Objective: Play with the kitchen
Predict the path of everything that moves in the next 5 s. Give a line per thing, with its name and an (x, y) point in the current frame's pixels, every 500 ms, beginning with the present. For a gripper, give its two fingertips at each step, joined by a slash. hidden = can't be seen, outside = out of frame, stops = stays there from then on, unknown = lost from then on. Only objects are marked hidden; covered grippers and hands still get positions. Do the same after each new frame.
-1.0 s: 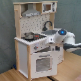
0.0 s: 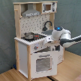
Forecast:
white toy oven door: (44, 65) (44, 65) (44, 65) (44, 65) (44, 65) (44, 65) (44, 65) (45, 66) (45, 67) (45, 68) (45, 69)
gripper: (48, 47)/(55, 47) (48, 49)/(54, 48) (48, 51)/(54, 50) (49, 51)/(52, 50) (51, 51)/(51, 51) (50, 53)/(50, 53) (49, 55)/(49, 55) (48, 57)/(48, 57) (48, 58)/(48, 58) (48, 60)/(48, 60) (50, 61)/(50, 61)

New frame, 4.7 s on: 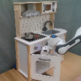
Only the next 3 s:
gripper: (49, 60)/(49, 60) (50, 61)/(50, 61) (51, 61)/(51, 61) (52, 60)/(52, 60) (53, 60)/(53, 60) (49, 58)/(57, 60) (50, 56)/(57, 58)

